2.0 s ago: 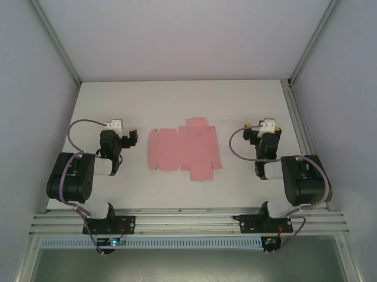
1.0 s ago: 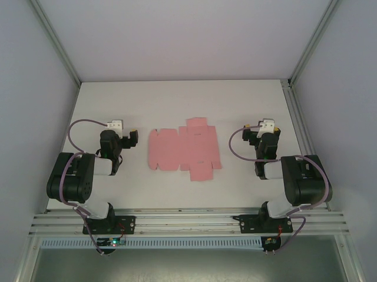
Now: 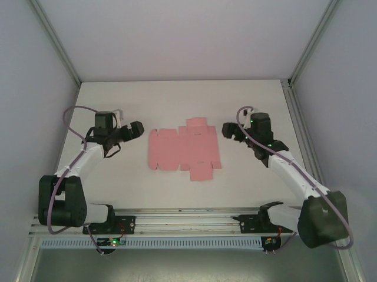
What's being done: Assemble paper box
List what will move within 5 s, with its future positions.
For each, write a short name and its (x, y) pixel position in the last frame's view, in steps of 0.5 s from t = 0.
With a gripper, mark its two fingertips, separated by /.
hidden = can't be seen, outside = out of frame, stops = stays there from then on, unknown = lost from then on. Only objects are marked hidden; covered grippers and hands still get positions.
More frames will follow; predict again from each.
pink paper box: (186, 149) (186, 149) (186, 149) (186, 148) (187, 147) (192, 140) (196, 134) (193, 130) (189, 128) (184, 126) (180, 125)
robot's left gripper: (125, 133)/(141, 127) (142, 149)/(153, 142) (157, 144)/(164, 140) (144, 144)/(155, 140) (159, 144)/(162, 141) (160, 133)/(161, 133) (160, 141)/(160, 142) (159, 136)/(159, 136) (155, 134)/(155, 135) (153, 136)/(154, 136) (150, 138)/(151, 138)
robot's right gripper: (226, 126)/(244, 128) (216, 151)/(224, 153) (214, 156)/(220, 158) (214, 156)/(220, 158) (214, 156)/(220, 157) (221, 144)/(232, 145) (224, 141)/(230, 135) (223, 144)/(226, 139) (219, 145)/(221, 141) (216, 138)/(216, 138) (217, 128)/(218, 128)

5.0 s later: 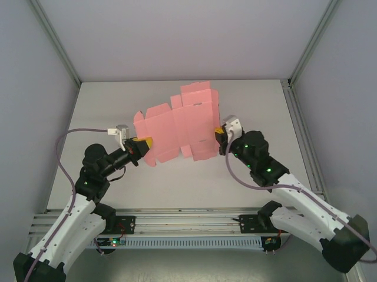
pink paper box: (180, 125) (173, 133) (182, 155) (190, 162) (188, 164) (186, 162) (183, 163) (186, 151) (188, 146) (184, 144) (181, 144)
robot's left gripper: (150, 138)/(151, 138) (123, 146)/(139, 143) (120, 138)/(139, 132) (129, 137)/(148, 131) (141, 134)/(159, 129) (152, 136)/(169, 134) (157, 137)/(173, 136) (152, 138)/(169, 135) (129, 148)/(147, 139) (142, 145)/(157, 136) (155, 139)/(167, 133)
robot's right gripper: (217, 128)/(217, 128) (205, 132)/(206, 132) (198, 132)/(199, 132) (198, 137)/(198, 136) (196, 137)/(196, 137) (197, 136)/(197, 136) (195, 138)/(196, 137) (199, 129)/(199, 128) (202, 123)/(202, 123) stops

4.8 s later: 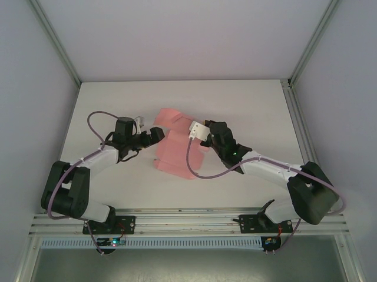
pink paper box: (182, 143) (180, 146) (181, 147) (183, 147) (185, 149) (188, 156) (188, 159) (188, 162) (190, 163) stops
robot's left gripper: (150, 141)/(163, 133) (163, 137)/(170, 134) (167, 134)/(172, 131) (164, 141)/(172, 138) (144, 147)/(158, 142) (126, 148)/(143, 140) (129, 141)/(145, 132) (143, 137)/(152, 133) (159, 148)/(165, 147) (164, 155)/(170, 156) (169, 153)/(176, 155)
robot's right gripper: (203, 124)/(204, 123) (203, 129)/(203, 128) (203, 134)/(203, 134) (203, 137)/(203, 137) (198, 129)/(198, 129) (196, 135)/(196, 134) (196, 133)/(196, 133) (194, 142)/(194, 142) (196, 142)/(196, 142) (198, 143)/(198, 143) (199, 145)/(199, 145)

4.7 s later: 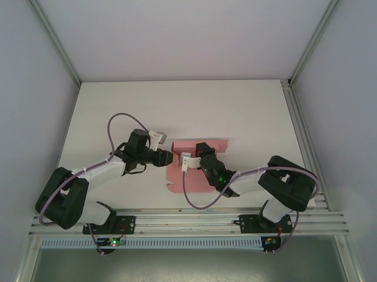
pink paper box: (193, 164) (192, 164) (192, 163) (192, 162) (193, 160) (195, 159) (195, 159) (194, 159) (194, 158) (193, 156) (192, 154)
robot's left gripper: (168, 155)/(174, 157) (170, 152)/(176, 155) (175, 152)/(180, 154) (178, 146)/(179, 146) (176, 144)/(176, 145) (177, 141)/(177, 141) (178, 142)/(179, 142) (176, 142)/(181, 143) (180, 141)/(181, 141) (180, 141)/(181, 141) (181, 138)/(182, 138)
robot's right gripper: (198, 144)/(198, 143) (199, 146)/(199, 145) (199, 147)/(199, 146) (199, 146)/(199, 146) (197, 147)/(197, 146) (199, 144)/(199, 144) (199, 144)/(199, 144) (198, 144)/(198, 143) (199, 143)/(199, 143) (200, 142)/(200, 141) (193, 147)/(205, 126)

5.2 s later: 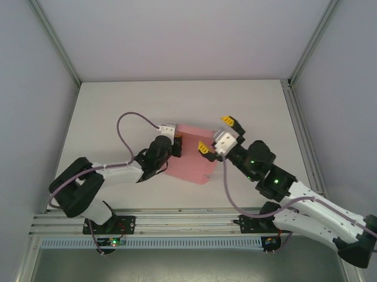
pink paper box: (192, 153) (189, 152) (186, 152) (183, 152) (181, 149) (178, 147) (178, 145) (178, 143) (178, 140) (178, 139) (178, 142)
robot's left gripper: (179, 136)/(180, 136) (171, 140)/(171, 140) (170, 139)/(171, 139) (170, 137)/(170, 137) (162, 137)/(163, 137) (160, 136)/(160, 136) stops
robot's right gripper: (201, 140)/(220, 120) (213, 137)/(233, 119) (200, 140)/(217, 121) (198, 127)/(219, 113) (215, 134)/(236, 122) (199, 144)/(213, 137) (198, 136)/(206, 132) (197, 131)/(198, 130) (191, 129)/(191, 129) (186, 135)/(197, 128) (224, 120)/(248, 112)

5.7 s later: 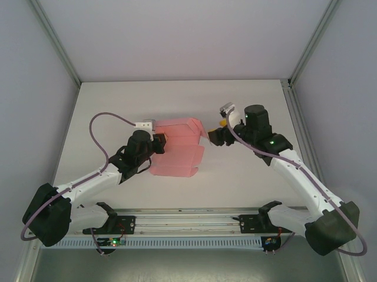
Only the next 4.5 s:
pink paper box: (177, 147) (178, 144) (179, 142) (179, 140) (179, 138) (180, 136) (168, 120) (164, 135) (176, 158) (186, 159)
robot's left gripper: (163, 135)/(164, 135) (163, 135)/(164, 135) (163, 135)/(164, 135) (167, 132)/(168, 132) (170, 132)/(171, 132) (163, 131)/(164, 131) (150, 119)/(151, 119) (162, 105)/(163, 106) (185, 144)/(185, 145) (204, 132)/(195, 152)
robot's right gripper: (209, 132)/(220, 124) (192, 140)/(200, 132) (190, 135)/(197, 128) (200, 115)/(201, 114) (202, 109)/(202, 109) (192, 119)/(208, 109) (216, 120)/(237, 111) (229, 127)/(249, 126) (231, 133)/(251, 131) (232, 135)/(252, 133)

